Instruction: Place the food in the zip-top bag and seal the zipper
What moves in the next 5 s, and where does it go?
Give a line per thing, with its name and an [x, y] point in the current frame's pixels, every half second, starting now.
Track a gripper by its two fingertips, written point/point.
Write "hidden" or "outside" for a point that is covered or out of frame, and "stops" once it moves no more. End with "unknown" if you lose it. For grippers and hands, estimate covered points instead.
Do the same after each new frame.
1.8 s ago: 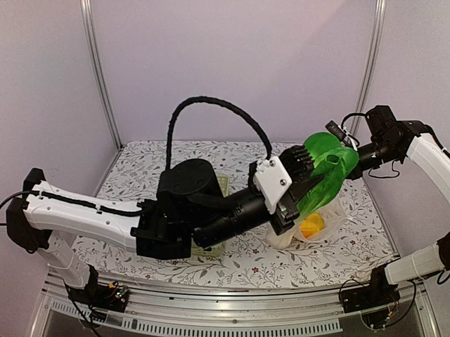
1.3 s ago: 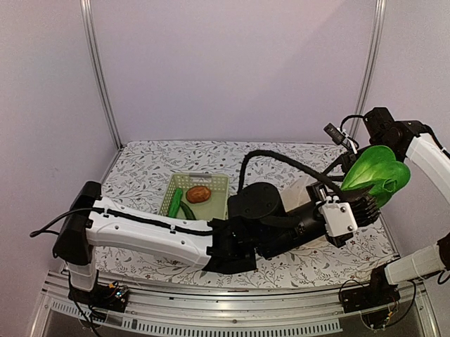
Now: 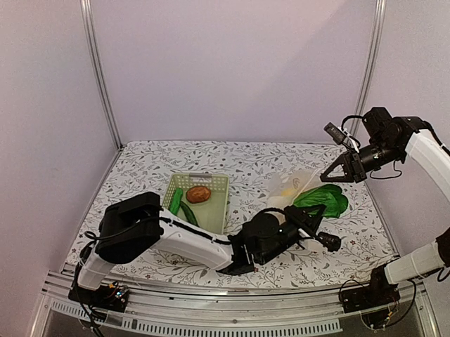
bok choy: [314, 203] [314, 203] [312, 207] [308, 218] [309, 221] [311, 224] [307, 219] [308, 208] [315, 200] [310, 205] hidden
clear zip-top bag: [300, 202] [299, 196] [301, 192] [305, 195] [304, 196] [304, 196] [304, 194] [307, 197] [310, 205] [307, 204] [306, 201]
orange-yellow mango: [291, 194] [293, 193] [297, 193] [304, 195] [303, 196] [302, 199] [303, 193] [309, 204] [314, 235] [311, 233] hidden
robot's left gripper: [323, 206]/[323, 208] [325, 185]/[333, 214] [318, 229]/[321, 243] [303, 240]/[303, 242] [298, 226]/[304, 254] [319, 213]/[325, 247] [313, 215]/[316, 229] [313, 214]/[313, 214] [319, 189]/[319, 189] [311, 199]/[311, 199] [298, 199]/[297, 210]
robot's right gripper: [322, 179]/[322, 179] [319, 169]/[319, 169] [315, 164]/[315, 164] [315, 165]/[315, 165] [315, 167]/[315, 167] [314, 168]/[314, 168] [315, 169]/[315, 169] [316, 170]/[316, 170] [317, 174]/[317, 174] stops

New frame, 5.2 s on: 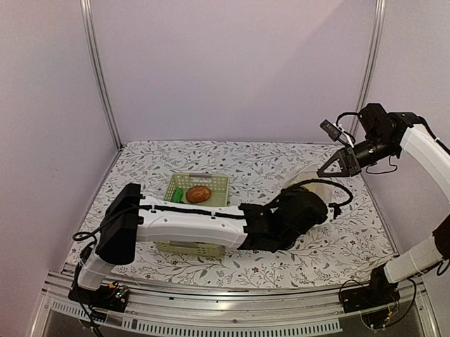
bok choy: hidden hidden hidden hidden hidden [306, 225] [307, 222] [309, 220] [309, 216] stops
clear zip-top bag: [306, 200] [307, 219] [305, 214] [306, 215] [311, 214] [309, 211] [310, 208] [313, 208] [312, 207] stops
orange-yellow mango: hidden [308, 249] [314, 249] [314, 247] [320, 244] [307, 246] [311, 242] [312, 240] stops
yellow lemon: hidden [321, 253] hidden hidden hidden hidden hidden [319, 246] stops
robot's left gripper: [300, 190]/[300, 210] [308, 176]/[317, 205] [296, 228]/[297, 241] [288, 238]/[288, 243] [304, 225]/[304, 225] [300, 223]/[300, 223] [303, 213]/[303, 213] [306, 197]/[310, 206] [258, 181]/[280, 211] [197, 166]/[225, 177] [168, 189]/[188, 189]

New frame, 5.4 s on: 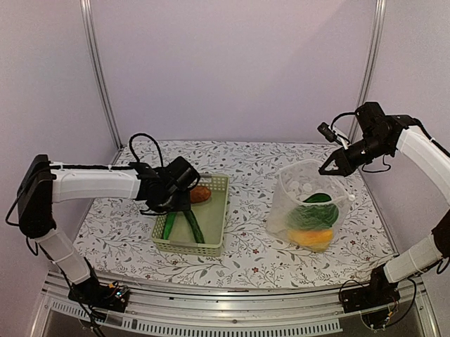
dark green cucumber: [193, 222] [193, 222] [193, 223] [194, 223] [200, 216] hidden hidden [321, 155] [311, 182] [301, 203] [300, 205]
robot's left gripper: [169, 204]/[185, 203] [181, 205]/[196, 203] [183, 211]/[197, 209] [188, 213]/[193, 212] [194, 193]/[199, 192] [251, 144]/[258, 146] [313, 132]/[320, 138] [338, 117]/[343, 124] [336, 160]/[338, 167] [328, 187]/[329, 193] [317, 191]/[318, 199]

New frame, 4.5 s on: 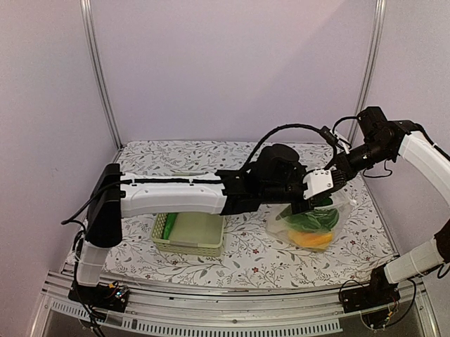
light green cucumber: [172, 213] [172, 213] [172, 213] [172, 213] [172, 213] [172, 213] [172, 213] [172, 213] [176, 213] [178, 213] [195, 193]
robot's left gripper: [327, 187]/[328, 194] [316, 191]/[318, 200] [322, 166]/[331, 191] [295, 163]/[306, 185] [222, 162]/[239, 170] [183, 178]/[199, 182] [175, 191]/[191, 195] [172, 197]/[187, 201] [179, 199]/[191, 202] [181, 201]/[187, 203] [197, 165]/[204, 167]

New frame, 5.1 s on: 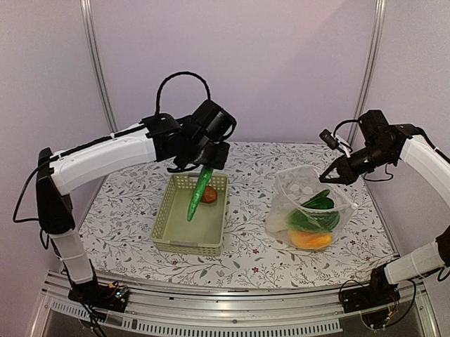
bok choy: [308, 218] [308, 218] [308, 218] [308, 218] [308, 218] [308, 218] [307, 218] [307, 218] [312, 213] [312, 211] [314, 209]
clear zip-top bag: [309, 207] [309, 207] [309, 207] [309, 207] [309, 207] [309, 207] [309, 209] [309, 208] [313, 202] [313, 198] [313, 196]
light green cucumber: [201, 186] [272, 156] [318, 150] [332, 171] [315, 184] [310, 193] [302, 198] [305, 200] [310, 200] [309, 198] [309, 195]
orange-yellow mango: [310, 239] [310, 239] [310, 239] [310, 239] [310, 239] [310, 239] [309, 239] [310, 237] [317, 228] stops
robot's left gripper: [212, 154]/[220, 156] [286, 122]/[294, 128] [335, 127]/[342, 136] [351, 153]/[355, 163] [331, 171]/[334, 179] [323, 185]/[326, 192] [315, 177]/[321, 192] [336, 166]/[344, 189] [296, 174]/[306, 192] [244, 173]/[258, 186] [195, 171]/[212, 178]
robot's right gripper: [321, 180]/[321, 180] [321, 179]/[321, 179] [321, 179]/[321, 179] [321, 179]/[321, 179] [321, 179]/[321, 179] [322, 179]/[322, 179] [321, 179]/[321, 179] [321, 178]/[321, 178] [321, 173]/[321, 173] [320, 168]/[320, 168] [321, 164]/[321, 164]

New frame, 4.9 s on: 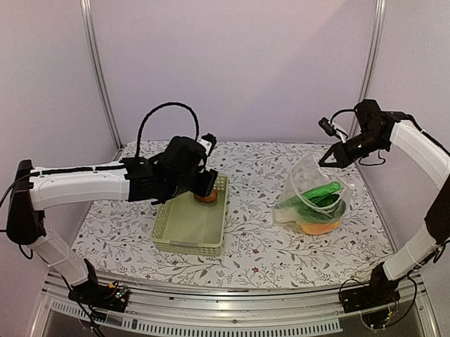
bok choy: [314, 209] [314, 209] [314, 209] [314, 209] [313, 212] [311, 226] [308, 241] [307, 255] [307, 257] [306, 257] [305, 234]
clear zip-top bag: [313, 196] [313, 195] [313, 196] [313, 197] [313, 200] [312, 214] [312, 228] [314, 242] [316, 246] [315, 245] [313, 225]
light green cucumber: [309, 195] [309, 194] [309, 194] [309, 195] [309, 195] hidden hidden [298, 250] [299, 249] [298, 249] hidden
orange-yellow mango: [319, 225] [319, 225] [319, 225] [319, 225] [320, 228] [323, 240] [326, 253] [330, 265] [330, 267] [330, 266] [322, 246]
yellow lemon: hidden hidden hidden hidden hidden hidden [309, 273] [310, 277] [310, 278] [309, 277] [303, 253]
yellow-green citrus fruit: hidden hidden hidden hidden hidden hidden [334, 269] [337, 274] [338, 275] [336, 275] [328, 252]
robot's left gripper: [199, 170]/[216, 177] [218, 182]/[232, 192] [308, 171]/[317, 191] [312, 206]/[313, 217] [321, 205]/[321, 205] [322, 198]/[322, 198] [322, 199]/[322, 199] [340, 224]/[340, 224] [340, 223]/[340, 223] [336, 224]/[336, 224] [332, 220]/[332, 220]
robot's right gripper: [321, 164]/[321, 164] [320, 163]/[320, 163] [319, 164]/[319, 164] [319, 164]/[319, 164] [323, 160]/[323, 160] [322, 170]/[326, 167] [322, 162]/[327, 159] [314, 181]/[318, 177] [319, 200]/[321, 194] [316, 201]/[318, 198] [315, 188]/[315, 188]

